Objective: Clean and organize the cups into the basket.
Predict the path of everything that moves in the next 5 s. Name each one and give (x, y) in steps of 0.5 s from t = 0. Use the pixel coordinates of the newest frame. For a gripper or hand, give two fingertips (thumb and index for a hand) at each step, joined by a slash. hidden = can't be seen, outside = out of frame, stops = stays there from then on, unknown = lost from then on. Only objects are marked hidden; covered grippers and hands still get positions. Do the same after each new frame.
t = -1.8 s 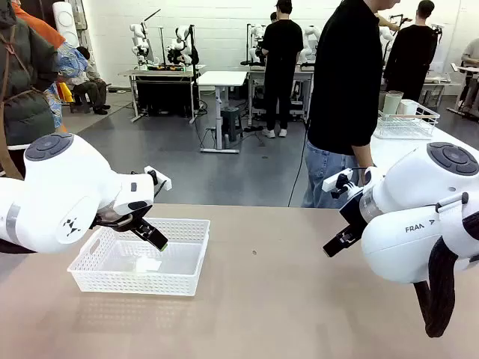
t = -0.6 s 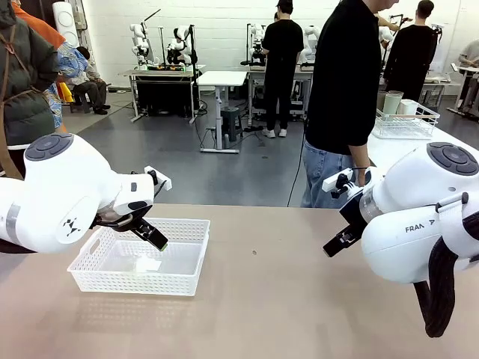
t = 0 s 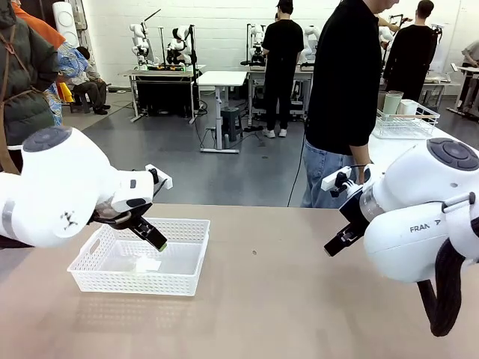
green cup: (391, 105) (391, 105) (393, 103) (398, 93) (403, 84) hidden hidden hidden hidden (410, 82) (412, 101)
blue cloth: hidden hidden hidden hidden (421, 119) (406, 96) (407, 91) (407, 100) (407, 108) (402, 98) (400, 99)
hand on the left: outside outside outside outside (402, 70)/(408, 74) outside (395, 82)/(400, 84) (392, 85)/(398, 86) outside outside outside
hand on the right: (371, 177)/(364, 186) (389, 156)/(387, 165) (407, 135)/(408, 143) (427, 113)/(423, 123) (436, 88)/(433, 99) (413, 82)/(417, 88) (416, 83)/(417, 90) (420, 85)/(421, 90) (418, 77)/(419, 85) (411, 71)/(413, 80) (410, 90)/(416, 93)
robot's left gripper: (162, 247)/(139, 230) (99, 229)/(83, 203) (49, 229)/(35, 197) (55, 226)/(44, 204) outside outside outside outside outside stops
robot's right gripper: (353, 233)/(328, 251) (391, 227)/(366, 253) (415, 238)/(390, 271) (409, 226)/(386, 249) (469, 259)/(473, 268) outside outside outside outside outside outside

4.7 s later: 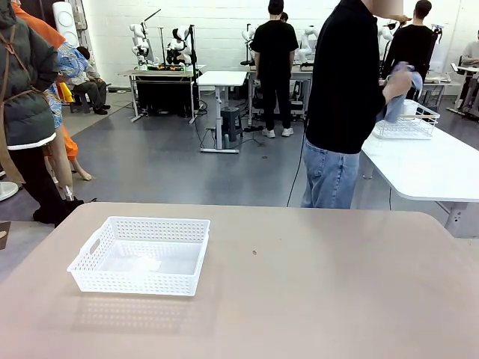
green cup: (410, 82) (414, 114) (417, 146) (421, 178) (389, 213) (357, 247) (350, 254) stops
blue cloth: (400, 91) (401, 104) (402, 117) (403, 130) (396, 134) (389, 138) (381, 131) (376, 125) (375, 125) (374, 124) (381, 118)
hand on the left: outside outside outside (399, 113)/(406, 114) (396, 113)/(402, 115) (393, 113)/(398, 116) (384, 107)/(389, 109) (379, 101)/(383, 102) (380, 99)/(385, 99) (382, 97)/(387, 97) (387, 92)/(394, 91)
hand on the right: (407, 72)/(411, 78) (411, 103)/(419, 104) (416, 134)/(426, 130) (420, 165)/(434, 156) (405, 196)/(390, 186) (391, 226)/(346, 217) (394, 158)/(375, 159) (397, 103)/(403, 110) (394, 103)/(400, 110) (392, 103)/(396, 109) (398, 97)/(402, 104)
robot's left gripper: outside outside outside outside outside outside outside outside outside (50, 185)/(20, 186) (79, 206)/(44, 201)
robot's right gripper: outside outside outside outside outside outside outside outside outside (445, 248)/(453, 266) (435, 286)/(457, 307)

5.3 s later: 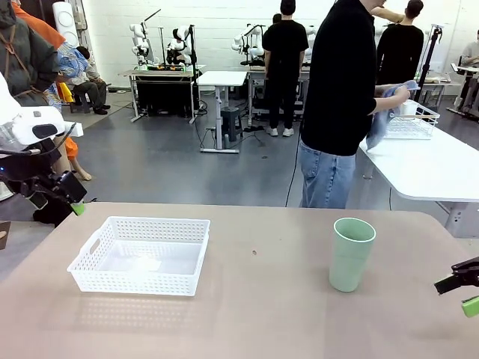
blue cloth: (387, 111) (392, 118) (393, 116) (396, 114) (403, 111) (410, 108) (409, 106) (407, 104) (409, 104) (409, 103) (405, 102)
brown cup: (394, 104) (392, 99) (389, 91) (386, 86) (386, 87) (386, 89) hidden hidden hidden hidden (400, 90)
hand on the left: (392, 87)/(400, 86) (395, 83)/(406, 84) (389, 81)/(392, 78) (385, 80)/(383, 74) (388, 80)/(390, 76) (392, 80)/(397, 77) (392, 78)/(398, 75) (389, 78)/(394, 75) (390, 77)/(396, 74) (392, 77)/(398, 74) (392, 79)/(399, 76)
hand on the right: (406, 87)/(409, 94) (406, 91)/(403, 99) (406, 90)/(404, 99) (407, 89)/(405, 99) (404, 86)/(406, 95) (402, 84)/(406, 91) (404, 82)/(408, 88) (401, 82)/(406, 88) (403, 82)/(407, 89) (404, 80)/(411, 89) (403, 77)/(413, 89)
robot's left gripper: (79, 212)/(45, 206) (81, 208)/(48, 202) (94, 218)/(63, 207) (100, 222)/(69, 210) (92, 238)/(60, 227) (97, 260)/(64, 258) (100, 259)/(66, 260) (100, 259)/(66, 261) (100, 260)/(66, 261) (104, 264)/(70, 265) (108, 263)/(74, 264)
robot's right gripper: (439, 291)/(465, 313) (437, 288)/(463, 310) (405, 255)/(418, 278) (388, 253)/(399, 275) (379, 258)/(391, 278) (379, 258)/(391, 278) (379, 258)/(391, 278) (379, 258)/(391, 278) (377, 252)/(389, 274) (370, 246)/(380, 271) (357, 246)/(368, 272)

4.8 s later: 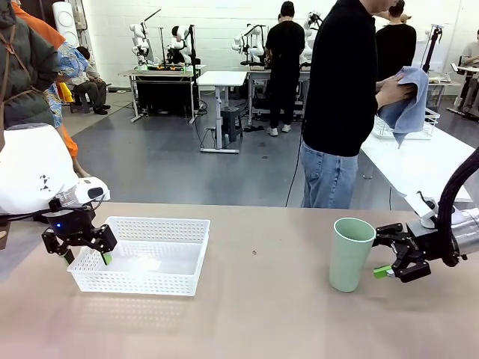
green cup: (350, 254) (349, 253) (348, 253) (347, 252) (347, 252) (347, 252) (347, 252) (347, 253) (354, 249) (365, 242) (376, 237)
white plastic basket: (144, 257) (144, 257) (144, 257) (144, 257) (144, 257) (143, 256) (142, 255) (142, 255) (149, 254) (162, 253) (197, 257)
hand on the right: (403, 76)/(414, 89) (402, 79)/(413, 90) (402, 82)/(411, 91) (402, 85)/(410, 92) (401, 85)/(410, 91) (401, 85)/(409, 92) (401, 87)/(409, 93) stops
robot's left gripper: (106, 263)/(73, 264) (109, 263)/(75, 264) (110, 264)/(77, 264) (108, 267)/(75, 267) (106, 269)/(73, 268) (97, 273)/(73, 272) (90, 274)/(76, 274) (85, 275)/(81, 274) (84, 274)/(82, 274) (98, 272)/(96, 272) (138, 276)/(136, 276)
robot's right gripper: (362, 247)/(374, 273) (349, 248)/(359, 273) (340, 252)/(351, 276) (335, 257)/(346, 279) (331, 258)/(343, 280) (328, 266)/(335, 277) (330, 268)/(336, 278) (329, 263)/(341, 282) (330, 268)/(336, 278) (340, 257)/(352, 277) (352, 252)/(366, 272)

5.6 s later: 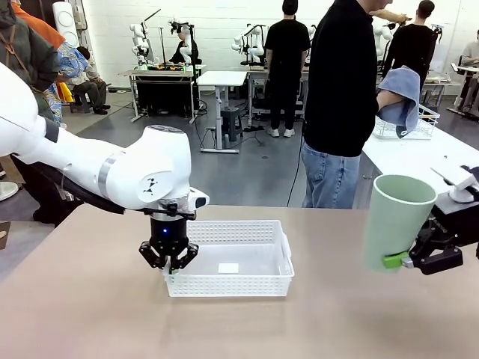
green cup: (396, 222) (400, 213) (400, 213) (395, 192) (386, 158) (344, 182) (315, 210) (285, 219) (278, 228) (279, 234) (276, 238)
white plastic basket: (228, 259) (245, 264) (253, 266) stops
blue cloth: (400, 99) (399, 99) (398, 101) (398, 102) (399, 102) hidden hidden (400, 112) hidden hidden hidden
robot's left gripper: (170, 280)/(168, 280) (186, 285)/(184, 284) (192, 282)/(190, 281) stops
robot's right gripper: (367, 237)/(382, 264) (372, 230)/(387, 255) (372, 230)/(386, 256) (372, 230)/(386, 256) (376, 183)/(382, 206) (362, 194)/(359, 219) (341, 211)/(346, 236) (296, 218)/(306, 239) (291, 235)/(305, 257) (290, 235)/(304, 257) (288, 245)/(301, 267)

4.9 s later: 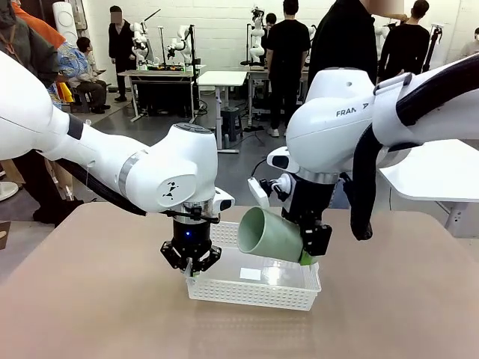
green cup: (277, 236) (273, 245) (270, 255) (268, 263) (272, 269) (275, 273) stops
blue cloth: hidden hidden hidden (404, 101) (405, 101) (405, 101) (405, 102) (406, 105) (406, 116) (406, 118) (404, 126)
brown cup: hidden hidden hidden (406, 81) hidden hidden hidden hidden (388, 91) (391, 110) (414, 107)
hand on the left: outside outside outside (396, 79)/(404, 74) (393, 82)/(401, 79) (390, 85)/(397, 83) (388, 82)/(394, 81) outside (378, 85)/(382, 82) outside (398, 93)/(406, 92)
hand on the right: outside outside outside (392, 93)/(400, 99) outside outside (393, 83)/(402, 92) (398, 83)/(409, 92) (419, 88)/(428, 102) (420, 93)/(418, 103) (434, 104)/(439, 111)
robot's right gripper: (289, 241)/(303, 264) (287, 261)/(296, 284) (282, 264)/(288, 286) (282, 269)/(286, 289) (279, 262)/(284, 286) (280, 254)/(287, 279) (348, 228)/(361, 264) (418, 242)/(439, 284) (423, 244)/(443, 277) (421, 240)/(442, 274) (421, 241)/(443, 275)

